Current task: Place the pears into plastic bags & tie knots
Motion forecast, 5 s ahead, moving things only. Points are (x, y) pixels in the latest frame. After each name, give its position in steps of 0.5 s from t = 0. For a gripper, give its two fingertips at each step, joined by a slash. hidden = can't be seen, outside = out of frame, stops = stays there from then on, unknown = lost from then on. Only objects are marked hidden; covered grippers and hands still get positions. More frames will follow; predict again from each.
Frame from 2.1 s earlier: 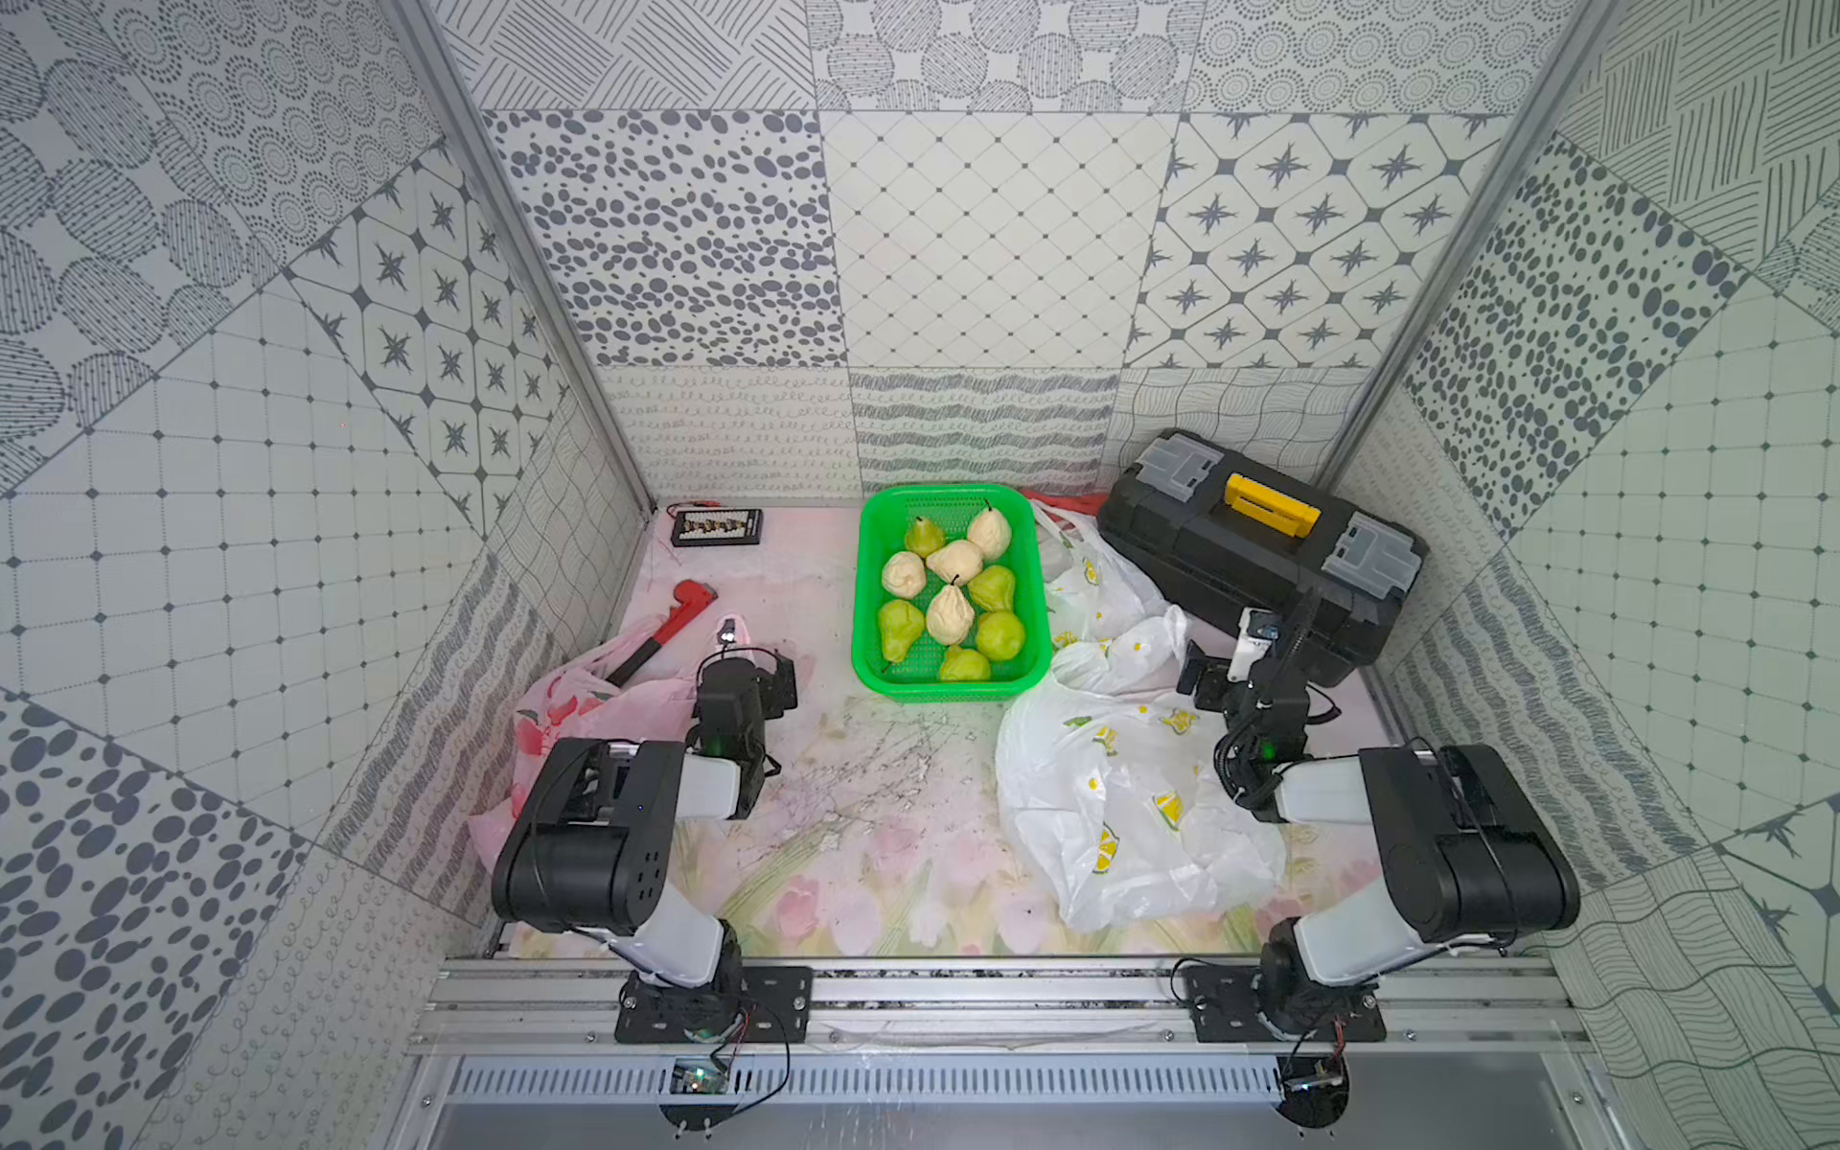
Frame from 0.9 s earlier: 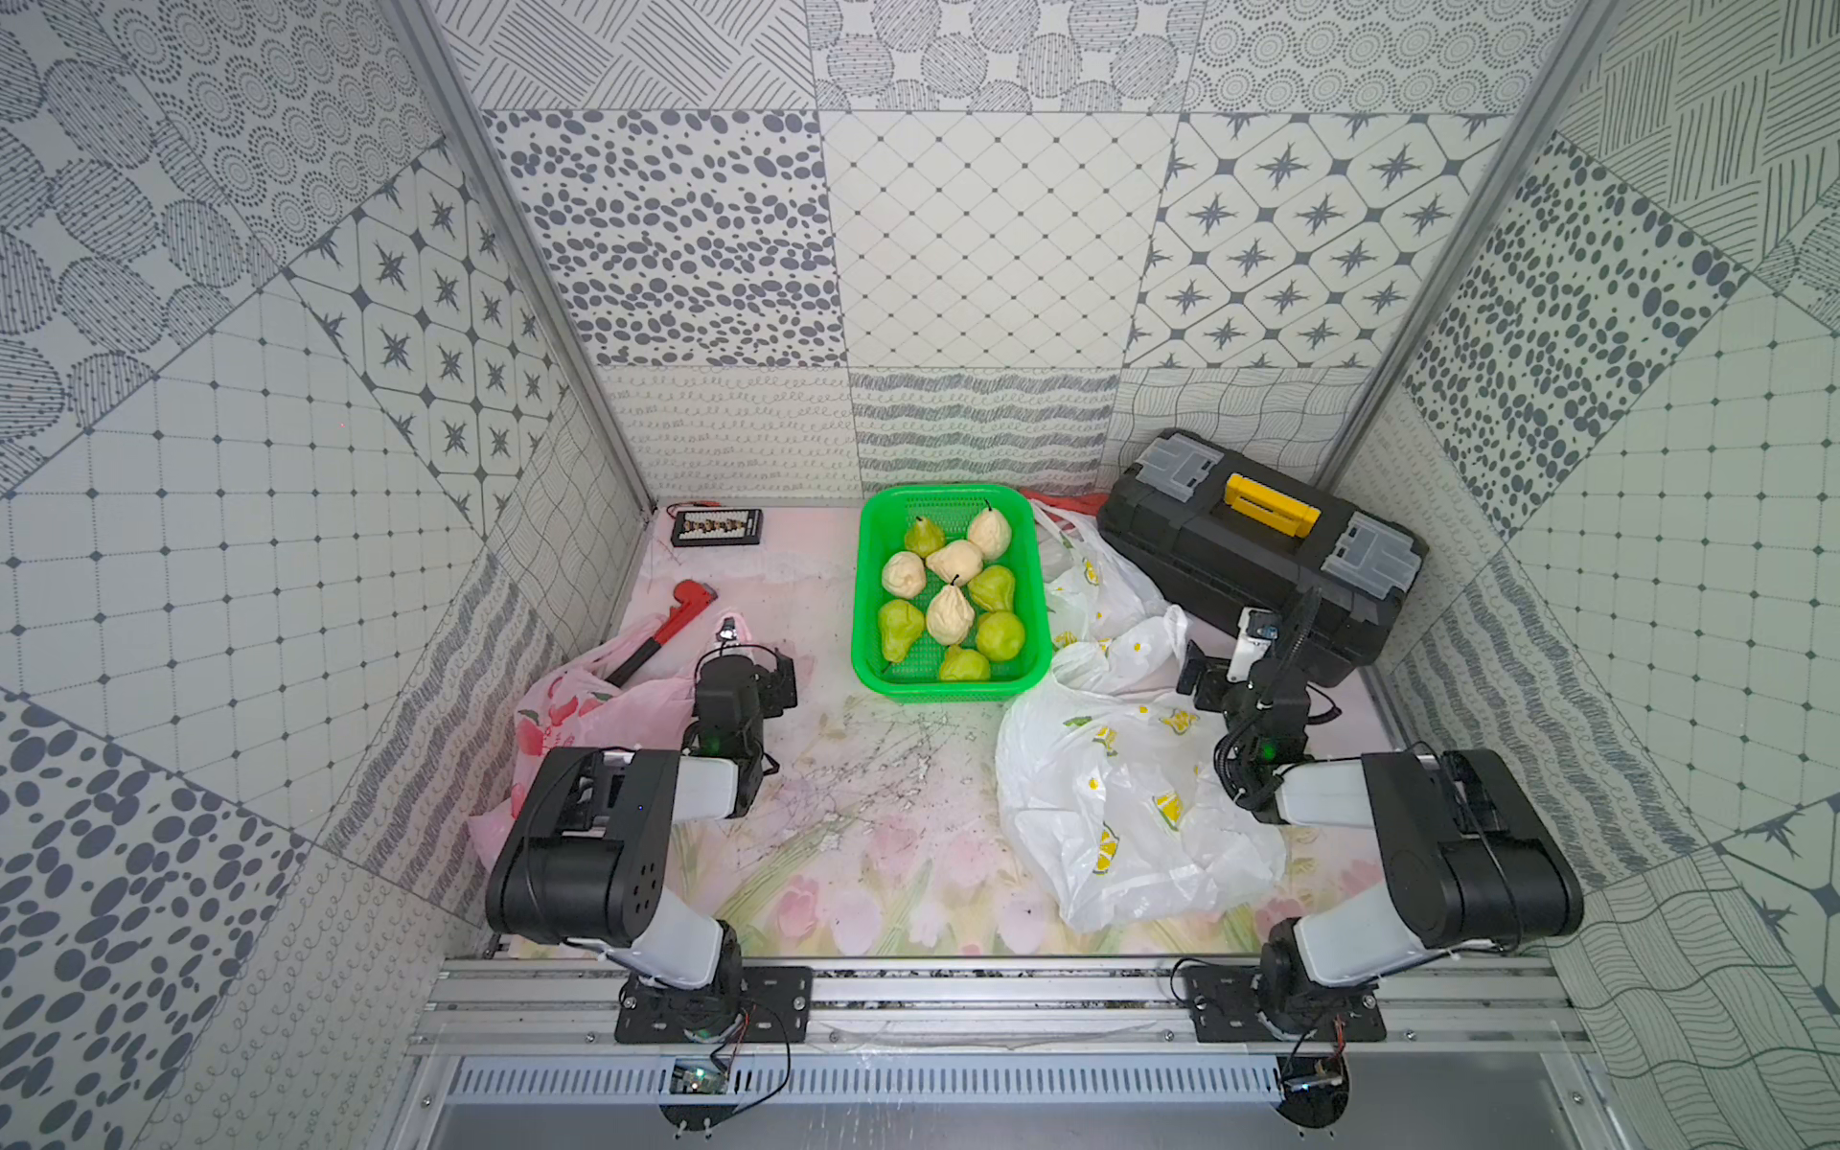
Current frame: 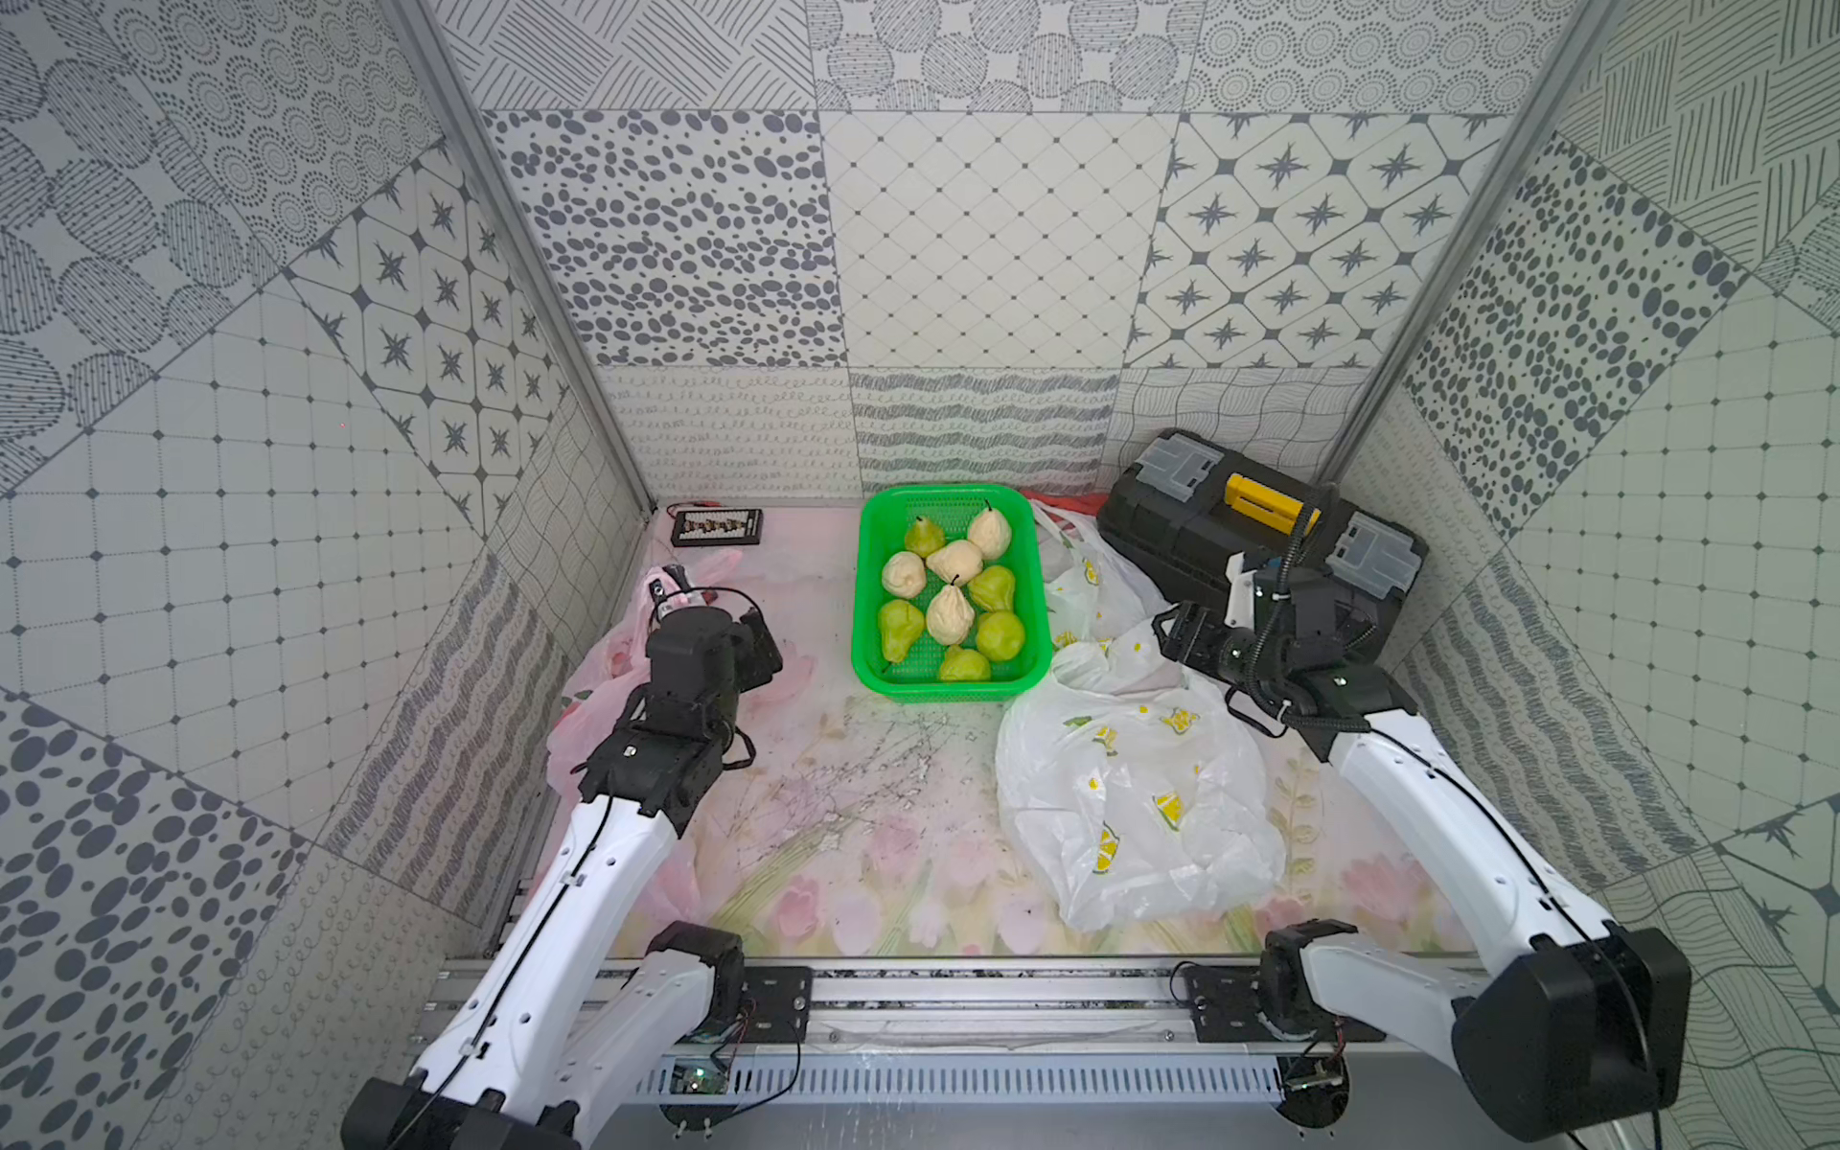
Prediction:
white lemon-print plastic bag: (1133, 788) (1133, 788) (1133, 788) (1133, 790) (1125, 795) (1103, 796) (1091, 784) (1095, 767) (1106, 792) (1101, 822) (1095, 811)
pink strawberry-print plastic bag: (627, 727) (650, 766) (679, 799) (710, 815) (678, 810) (638, 773) (646, 736) (658, 727) stops
robot's left gripper: (690, 639)/(753, 616) (748, 657)/(808, 631) (835, 662)/(889, 639) (821, 755)/(875, 729) (771, 758)/(815, 726) (795, 741)/(846, 718) (860, 697)/(920, 681) (877, 704)/(947, 689) (902, 732)/(970, 714) (949, 791)/(1003, 780) (1006, 748)/(1006, 748)
robot's right gripper: (1159, 621)/(1204, 640) (1174, 653)/(1223, 672) (1173, 663)/(1225, 680) (1165, 680)/(1210, 694) (1184, 687)/(1188, 689) (1149, 669)/(1150, 670) (1081, 634)/(1081, 634) (1087, 604)/(1088, 604) (1114, 675)/(1115, 676) stops

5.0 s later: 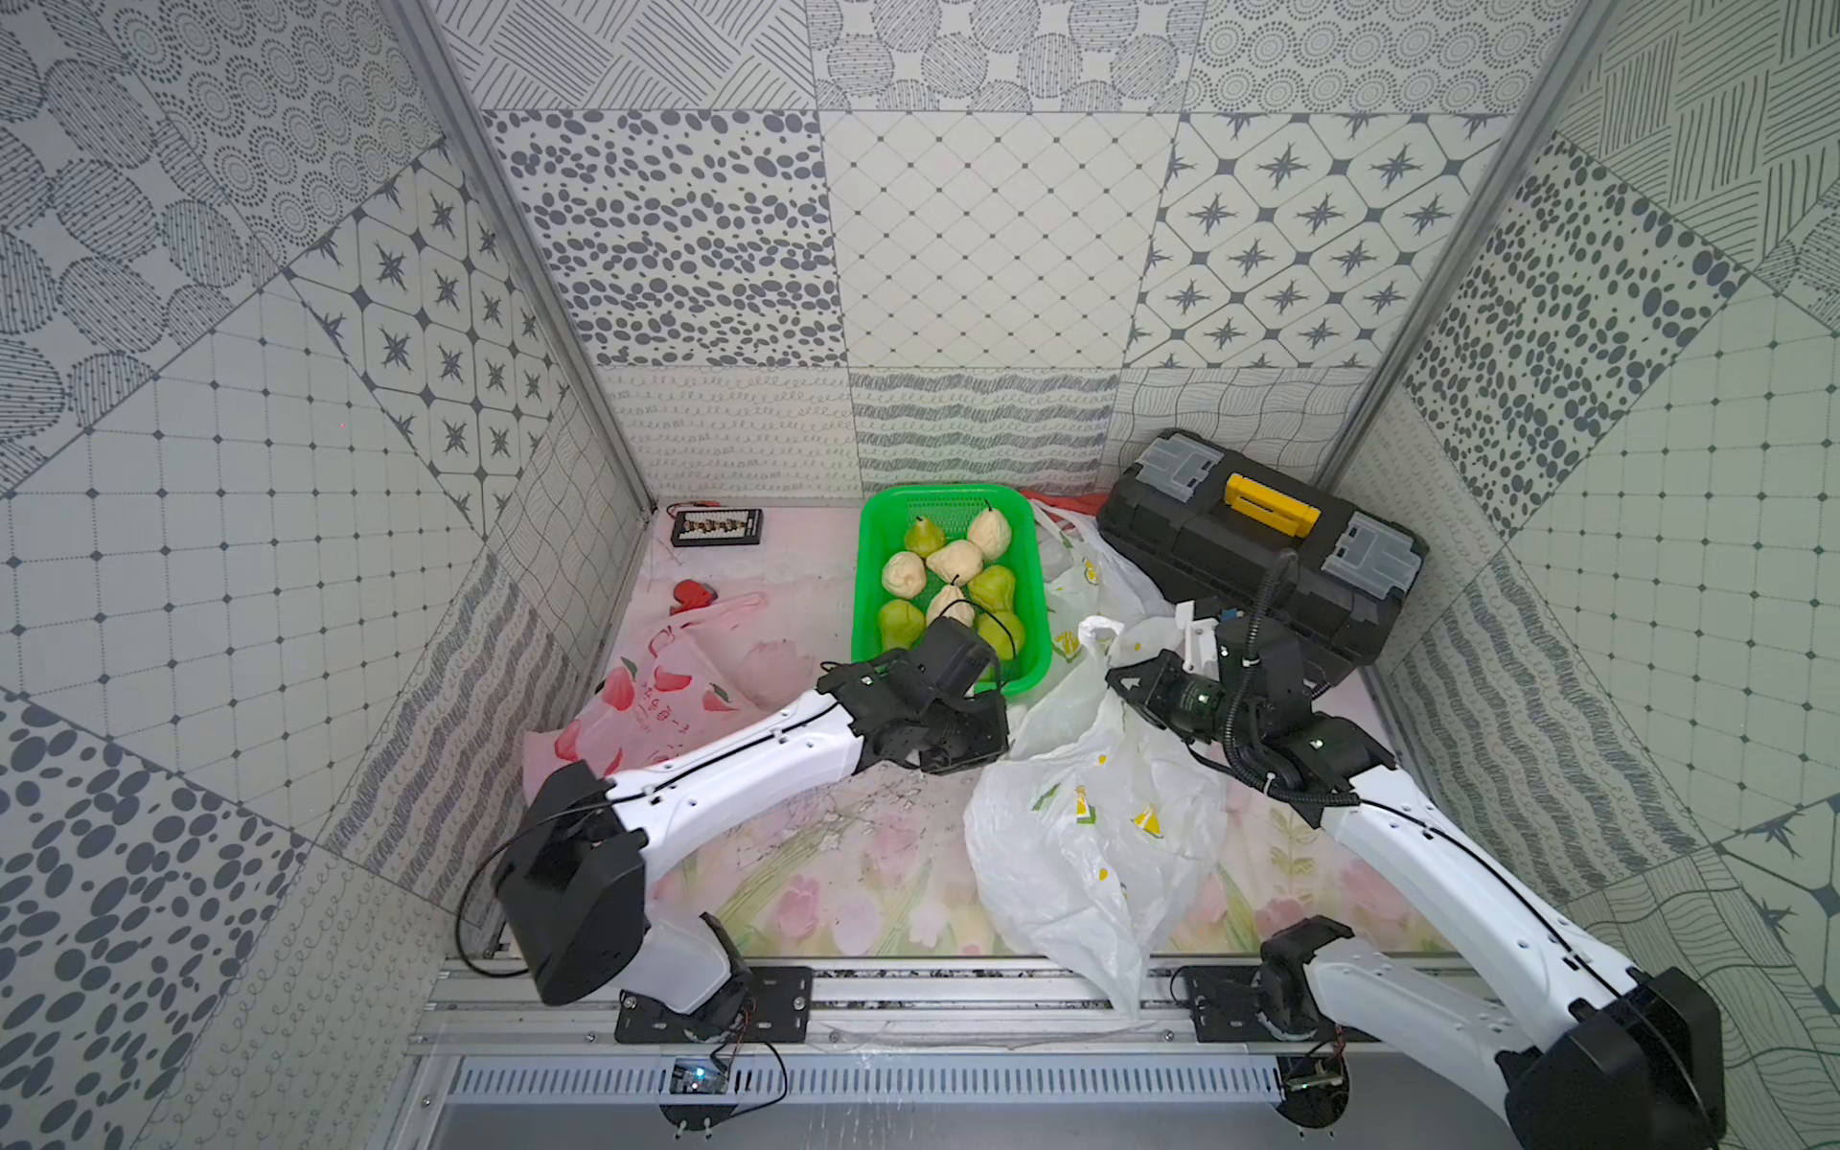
white lemon-print plastic bag: (1095, 811) (914, 814) (870, 750) (832, 710) (794, 687) stops
green pear: (998, 635) (998, 635) (998, 635) (998, 637) (998, 642) (1000, 650) (1002, 664) (1006, 661) (1007, 652) (1012, 589) (975, 592)
robot's left gripper: (1006, 748)/(1006, 748) (891, 649)/(892, 649) (807, 620)/(808, 621) (745, 578)/(746, 578) (738, 547)/(739, 548) (763, 567)/(764, 568) (764, 574)/(764, 574) (742, 578)/(742, 578) (758, 589)/(759, 589) (770, 603)/(771, 603) (782, 607)/(782, 607)
robot's right gripper: (1107, 675)/(1108, 676) (1039, 725)/(1040, 725) (1070, 607)/(1104, 617) (991, 597)/(1031, 598) (978, 621)/(1024, 615) (996, 618)/(1018, 616) (1000, 586)/(1027, 587) (973, 639)/(1018, 631) (985, 661)/(1023, 651) (1031, 576)/(1066, 582) (979, 578)/(1009, 573)

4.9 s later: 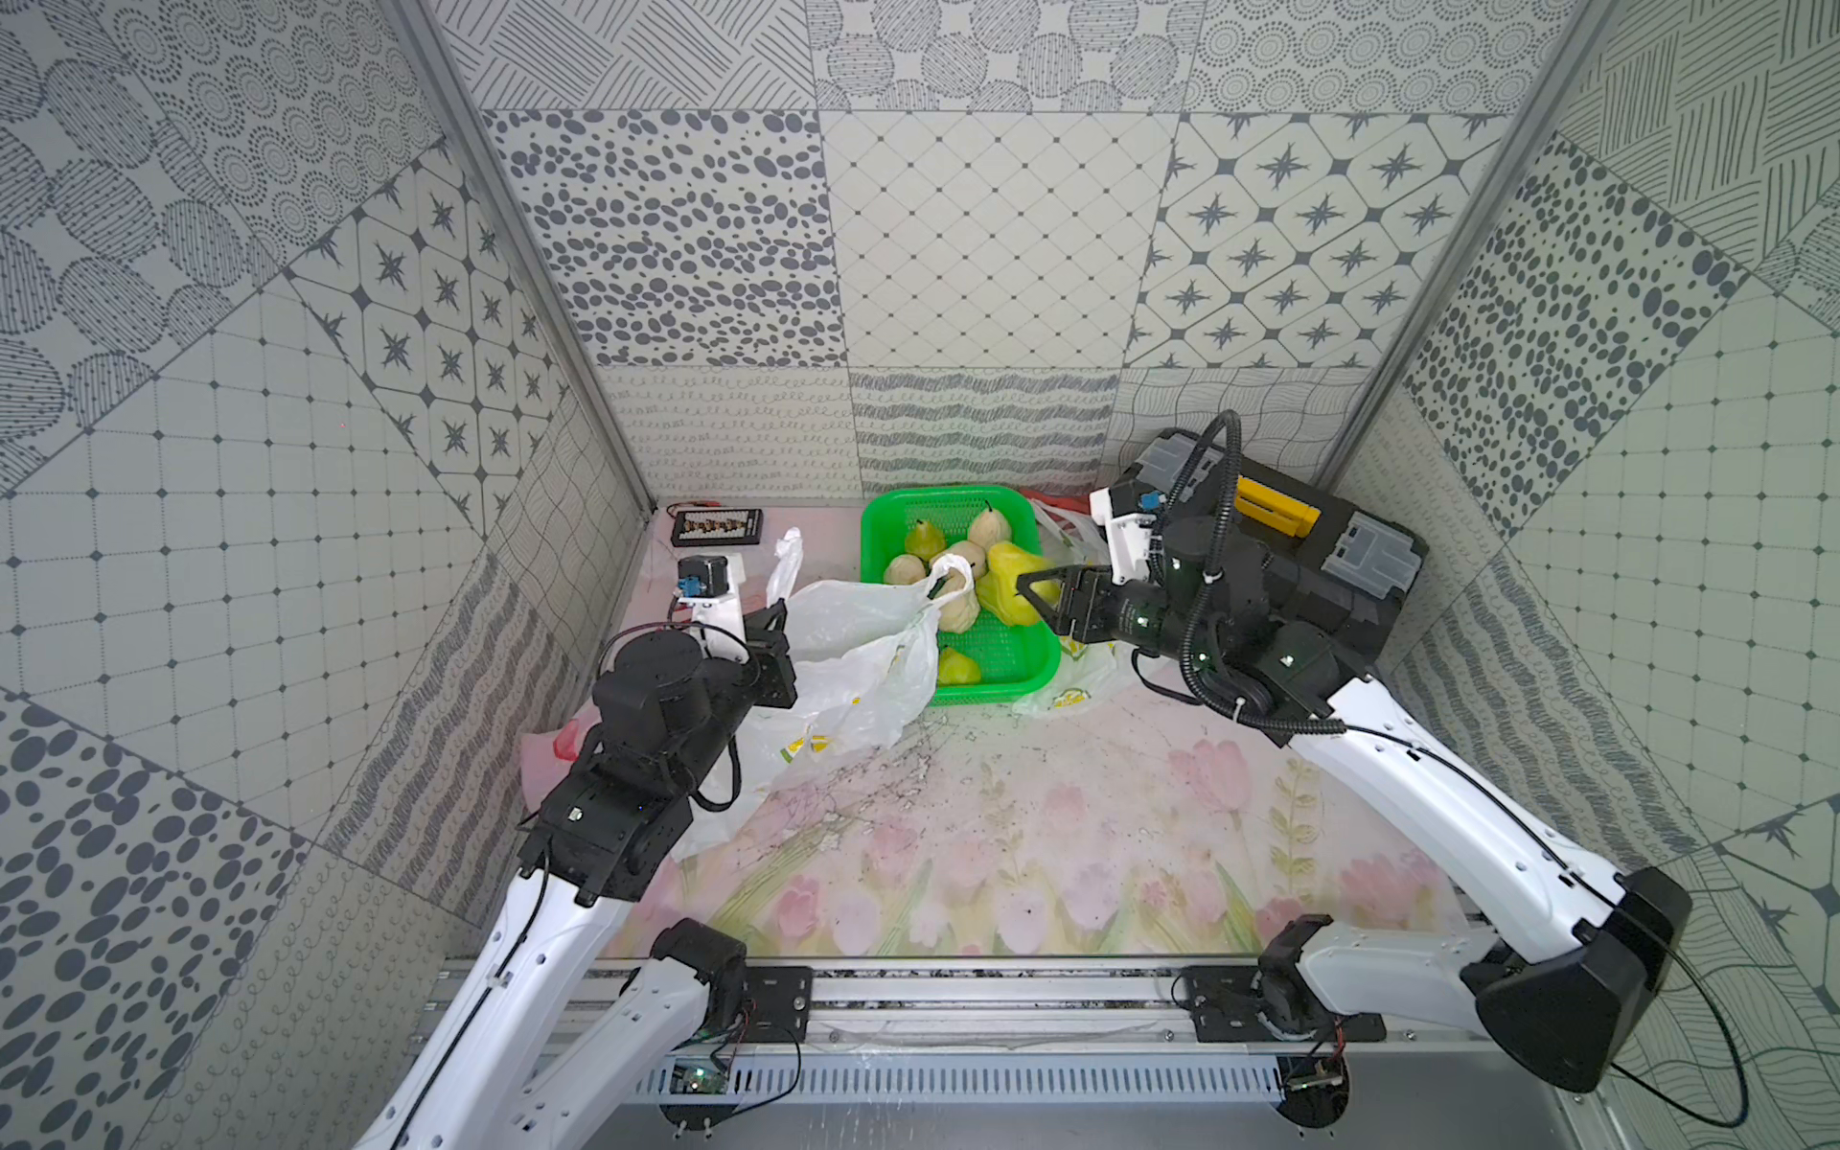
white lemon-print plastic bag: (802, 693) (796, 719) (791, 756) (791, 767) (765, 772) (756, 773) (759, 770) (750, 791) (746, 808) (746, 808) (764, 786)
green pear: (1015, 584) (816, 624) (851, 687) hidden hidden hidden hidden hidden hidden hidden hidden
green pear: (955, 667) (955, 667) hidden (955, 667) (955, 667) hidden (998, 624) (831, 638) (835, 690) (838, 701) (865, 687)
robot's left gripper: (780, 607)/(781, 607) (778, 610)/(778, 610) (783, 619)/(784, 619) (776, 622)/(776, 622) (712, 629)/(713, 628) (734, 629)/(735, 629) (773, 625)/(774, 624) (787, 633)/(787, 633) (799, 644)/(799, 644) (791, 645)/(791, 645) (845, 615)/(845, 615)
robot's right gripper: (1018, 582)/(1049, 582) (813, 623)/(842, 614) (846, 695)/(877, 682) (917, 575)/(948, 570) (970, 629)/(1012, 630) (934, 674)/(980, 668) (979, 626)/(1012, 625) (817, 642)/(843, 635) (796, 731)/(825, 724) (807, 712)/(832, 702) (832, 705)/(850, 701)

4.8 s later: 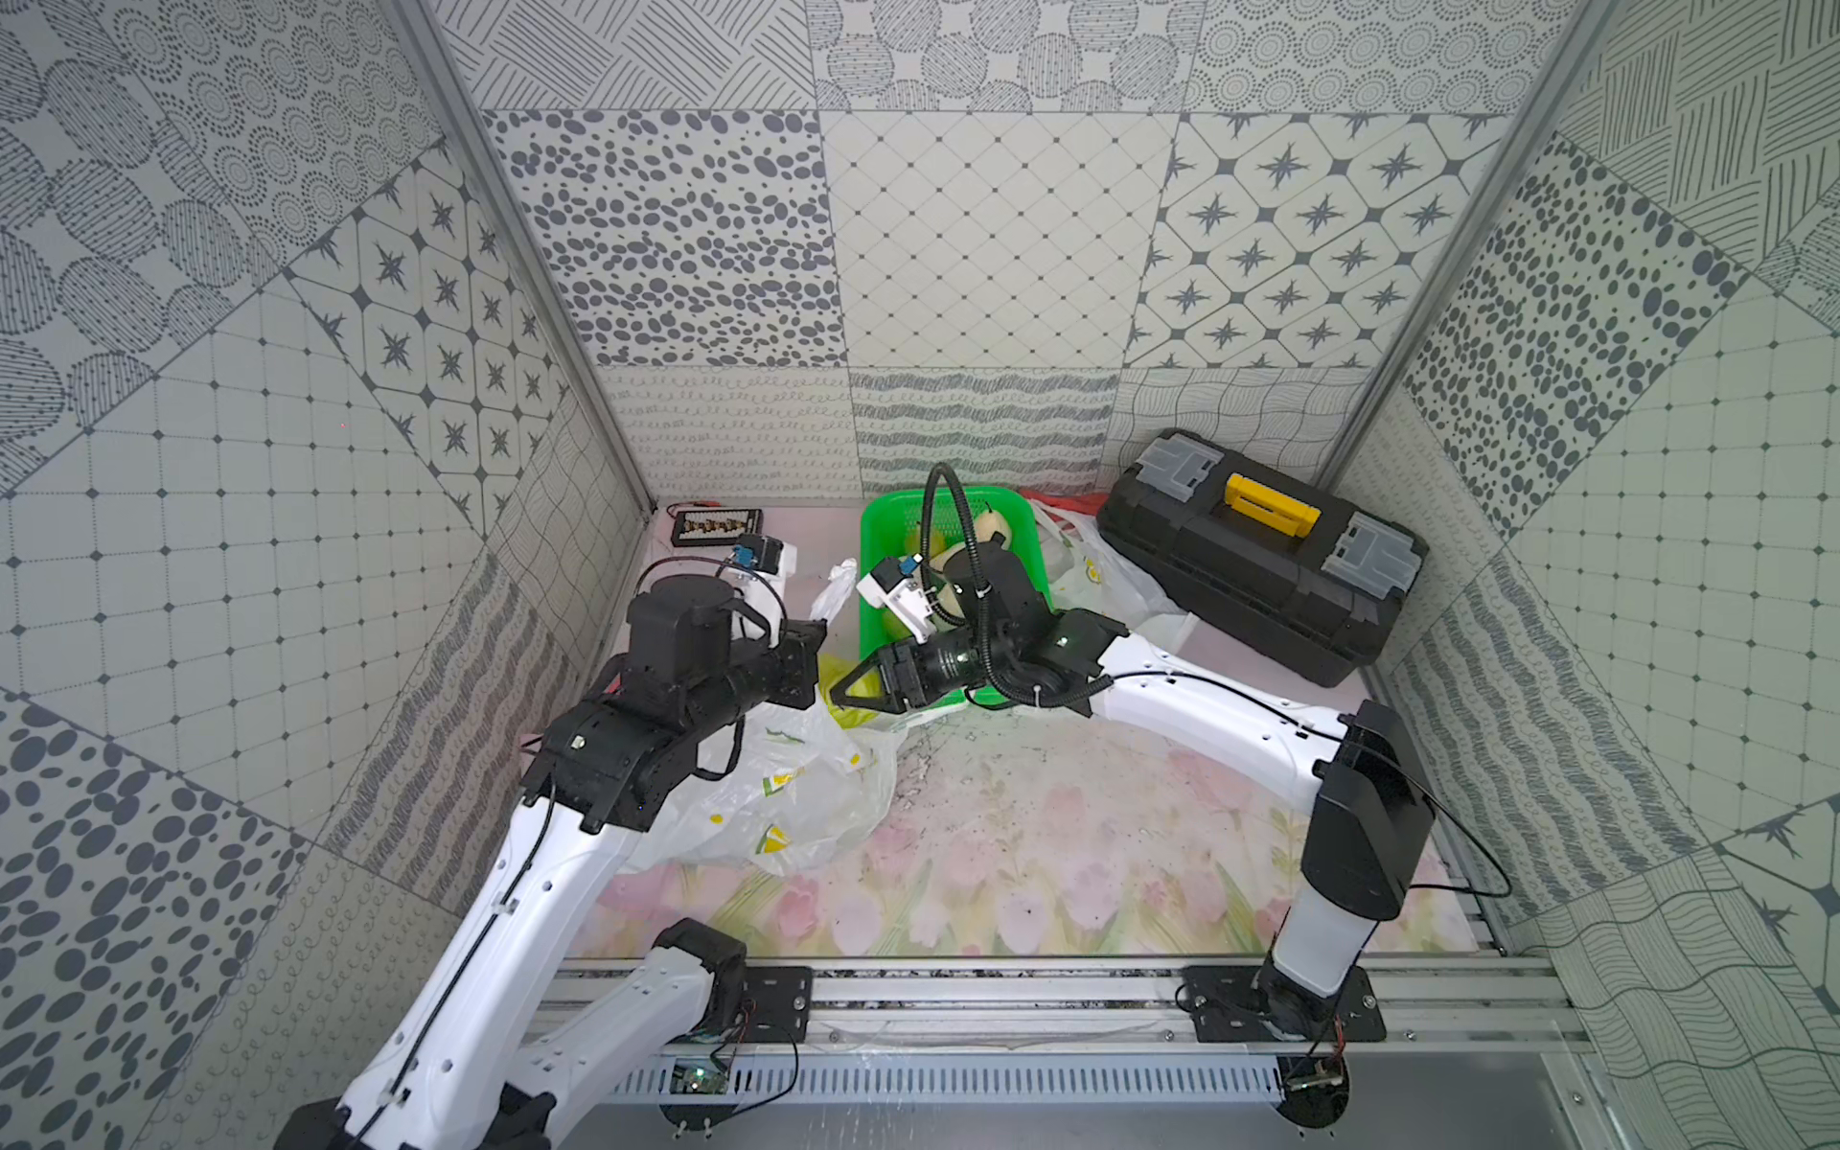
green pear: (851, 693) (887, 678) (885, 691) (877, 707) hidden hidden hidden hidden hidden hidden hidden
cream pear: hidden hidden hidden hidden (955, 607) hidden (955, 607) (950, 604) (960, 613) (894, 691) (884, 731)
robot's left gripper: (822, 628)/(823, 628) (861, 619)/(862, 619) (862, 638)/(863, 639) (865, 647)/(866, 647) (866, 653)/(867, 653) (858, 658)/(859, 658) (856, 662)/(856, 662) (865, 666)/(866, 666) (866, 659)/(867, 659) (863, 660)/(863, 660) (878, 664)/(878, 664)
robot's right gripper: (832, 699)/(851, 691) (867, 684)/(893, 687) (896, 693)/(923, 691) (847, 730)/(872, 725) (803, 724)/(831, 723) (806, 735)/(848, 729) (911, 616)/(952, 624) (927, 600)/(972, 612) (945, 608)/(973, 613) (873, 661)/(896, 655) (825, 756)/(842, 751)

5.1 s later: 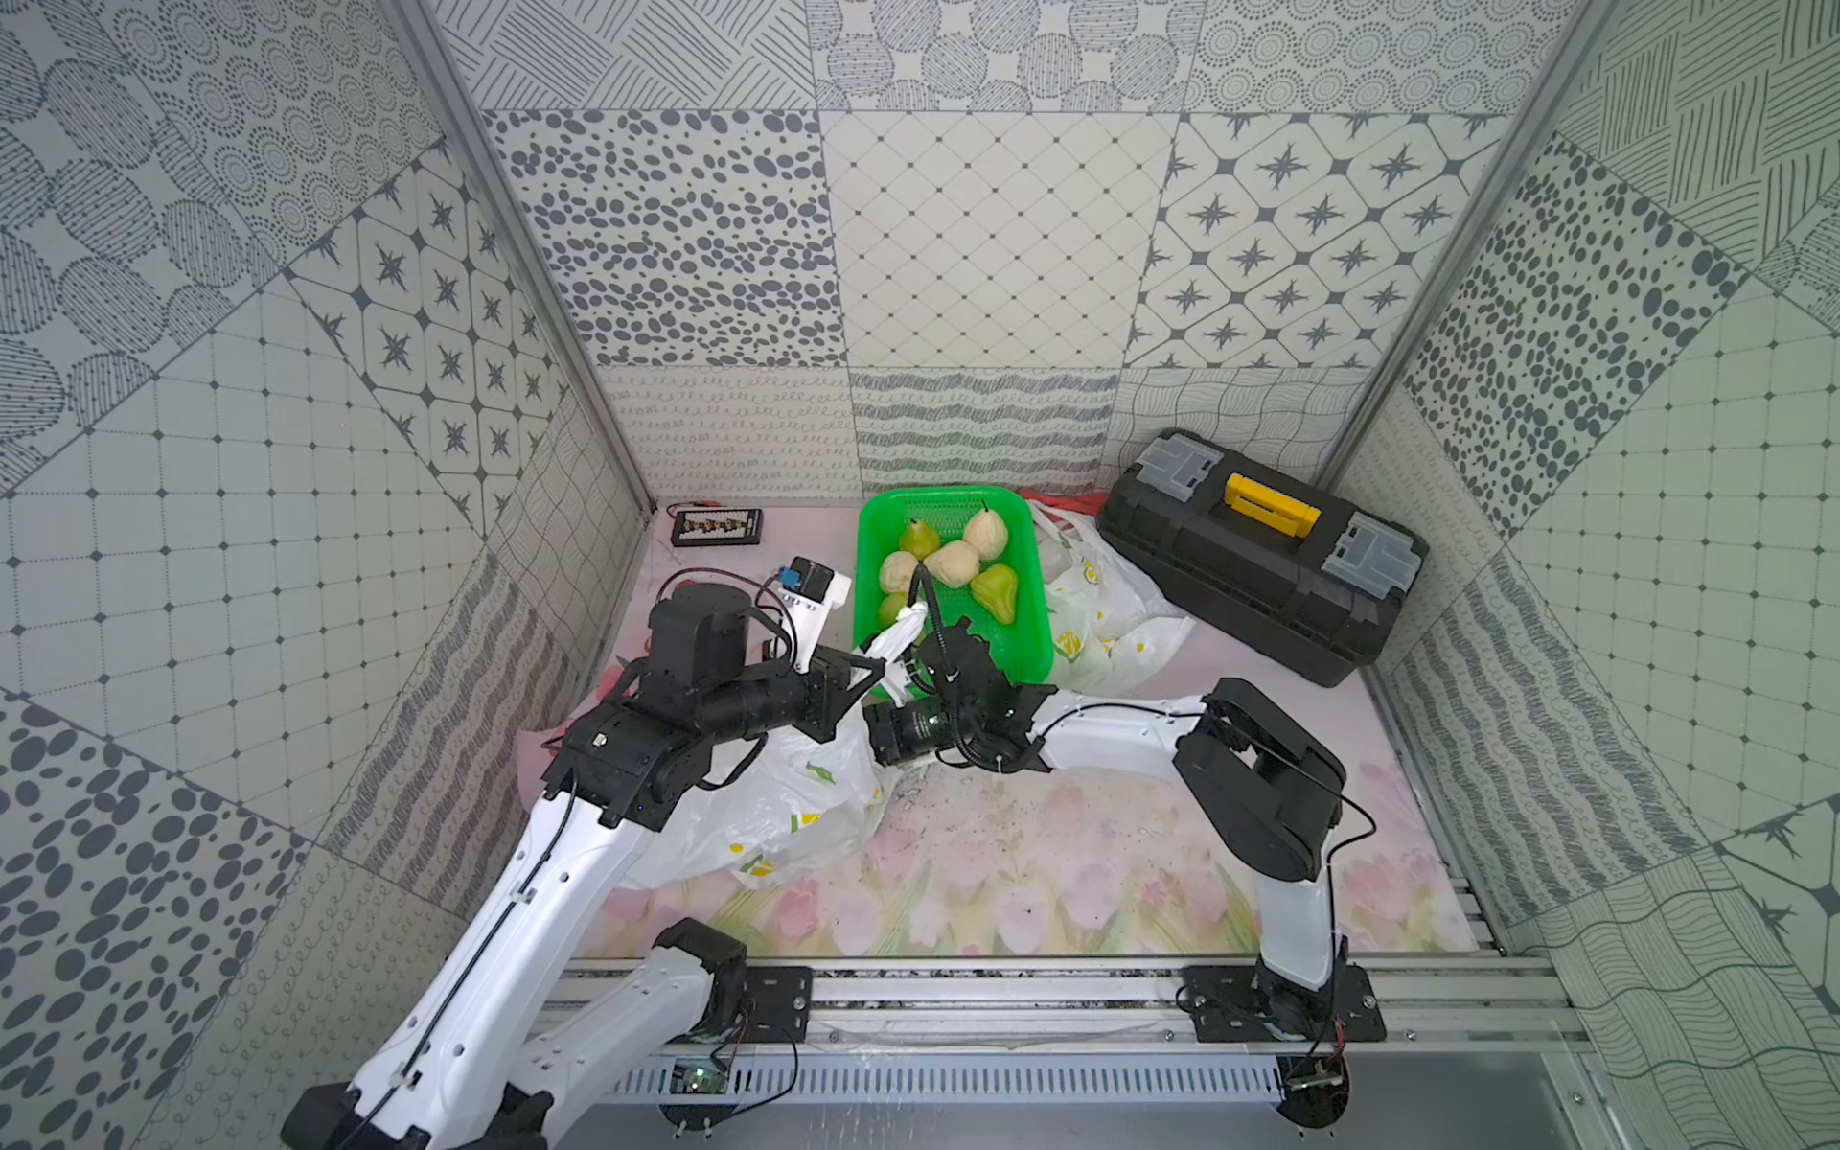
white lemon-print plastic bag: (742, 808) (749, 820) (762, 816) (762, 819) (762, 822) (759, 828) (829, 770) (897, 749) (952, 747) stops
robot's left gripper: (881, 668)/(882, 668) (901, 677)/(901, 677) (888, 668)/(889, 668) (889, 662)/(889, 662) (888, 665)/(889, 665) (879, 670)/(879, 670) (835, 663)/(836, 663) (830, 665)/(830, 665) (869, 655)/(869, 655) (889, 642)/(889, 642) (906, 648)/(907, 648)
robot's right gripper: (820, 754)/(838, 751) (797, 733)/(838, 725) (895, 702)/(938, 701) (962, 716)/(994, 723) (960, 708)/(984, 716) (956, 709)/(957, 709) (983, 650)/(984, 650) (1034, 560)/(1035, 560) (1061, 569)/(1102, 565) (900, 606)/(957, 579) (880, 616)/(915, 611)

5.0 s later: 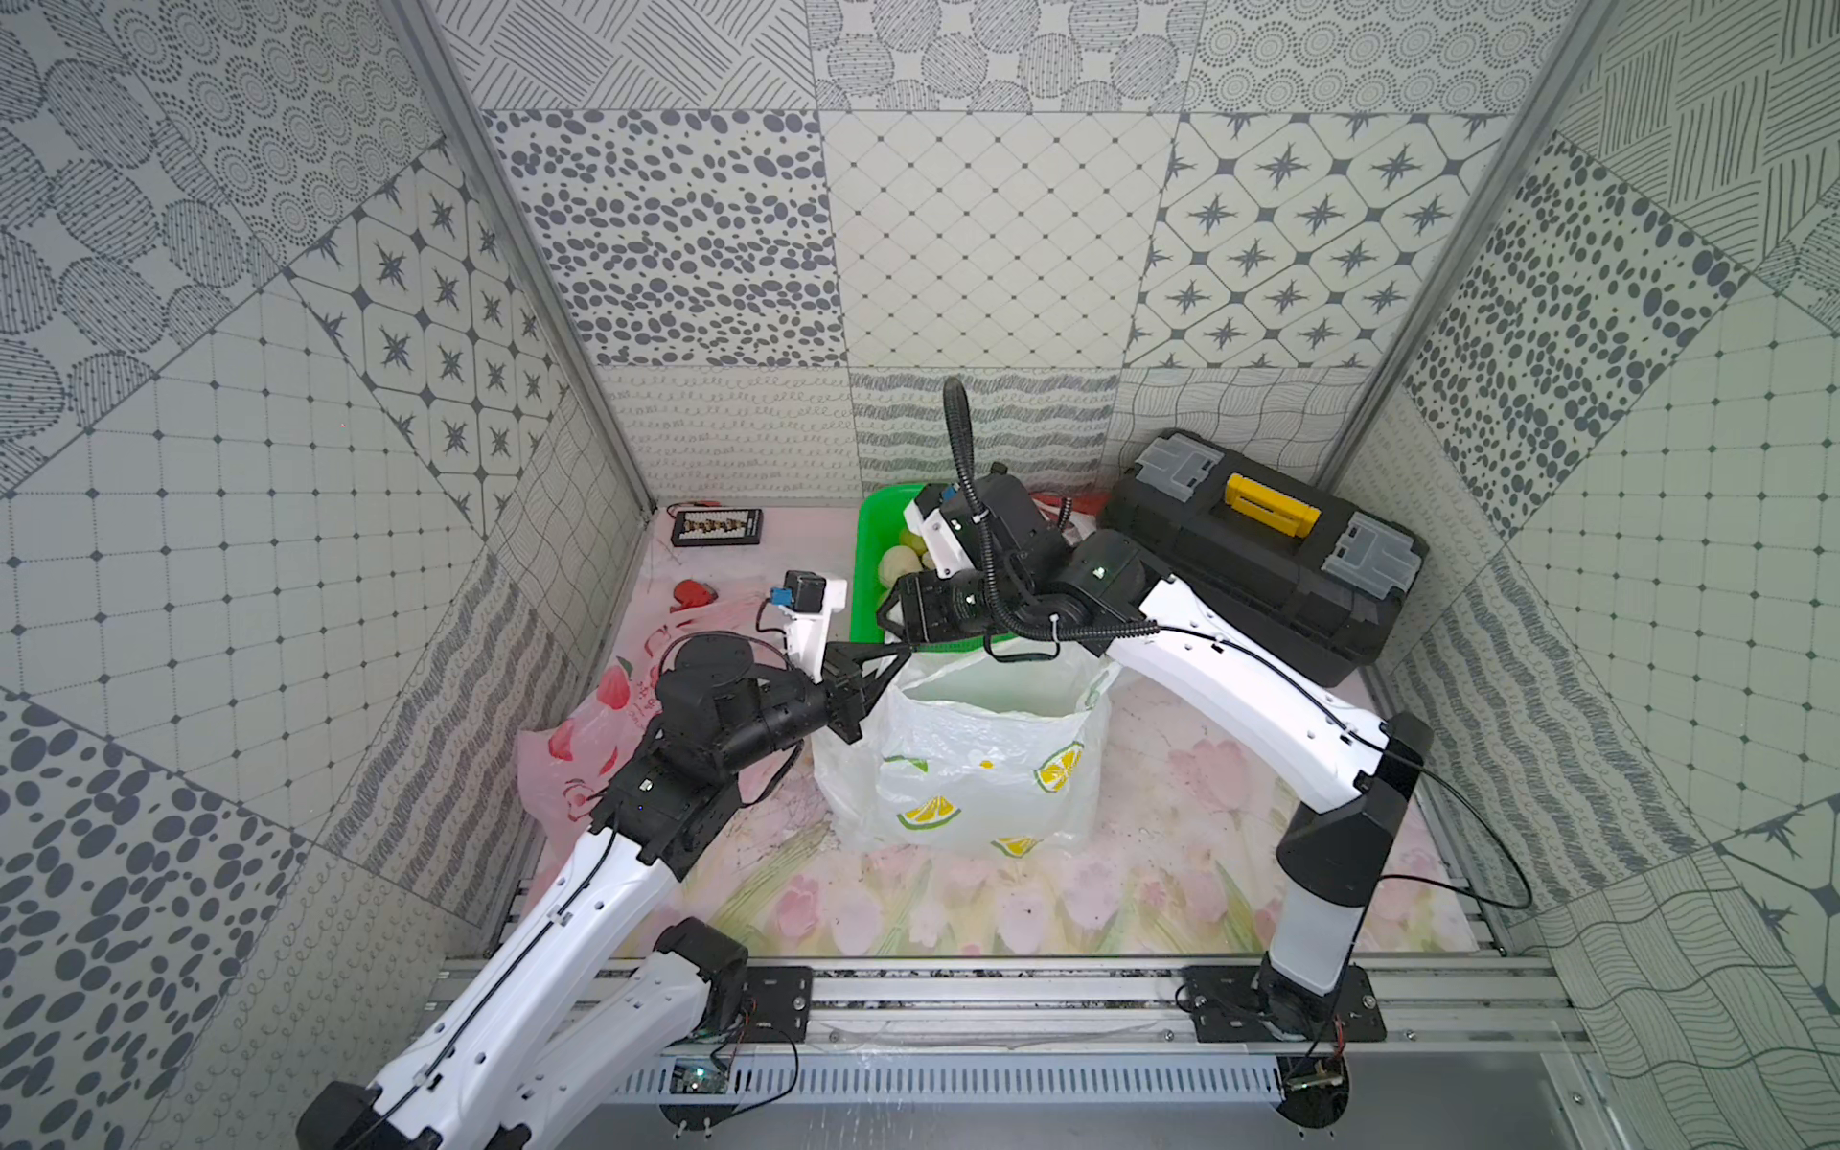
robot's left gripper: (906, 648)/(907, 648) (891, 649)/(915, 666) (875, 657)/(906, 680) (879, 660)/(909, 689) (901, 651)/(919, 669) (912, 650)/(912, 650) (894, 625)/(894, 625) (884, 634)/(885, 634) (877, 645)/(877, 645) stops
robot's right gripper: (880, 616)/(915, 611) (884, 595)/(891, 595) (883, 601)/(888, 600) (885, 602)/(888, 602) (874, 608)/(877, 608) (892, 597)/(905, 596) (1170, 577)/(1198, 586) (1051, 666)/(1082, 657) (1017, 637)/(1058, 615) (1005, 629)/(1049, 595) (1030, 603)/(1043, 596)

